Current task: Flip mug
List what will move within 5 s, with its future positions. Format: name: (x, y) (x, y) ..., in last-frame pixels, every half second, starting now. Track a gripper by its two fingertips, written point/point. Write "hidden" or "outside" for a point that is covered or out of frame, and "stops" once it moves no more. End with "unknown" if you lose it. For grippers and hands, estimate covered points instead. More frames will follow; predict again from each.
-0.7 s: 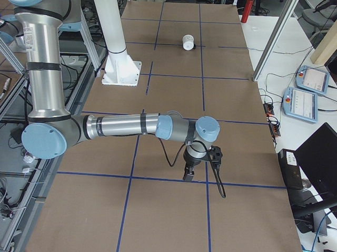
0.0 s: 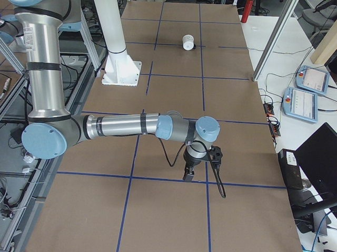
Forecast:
white mug: (188, 43) (188, 43) (188, 43) (188, 43) (188, 43) (187, 43) (192, 42) (196, 42) (196, 47) (194, 56) (191, 61)
right gripper: outside outside (192, 27)/(191, 25) (190, 30)/(190, 29) (188, 33)/(188, 34) (186, 37)/(185, 39) (192, 38)/(191, 39) (198, 39)/(196, 39) (199, 45)/(198, 45) (196, 56)/(196, 54) (193, 63)/(193, 60)

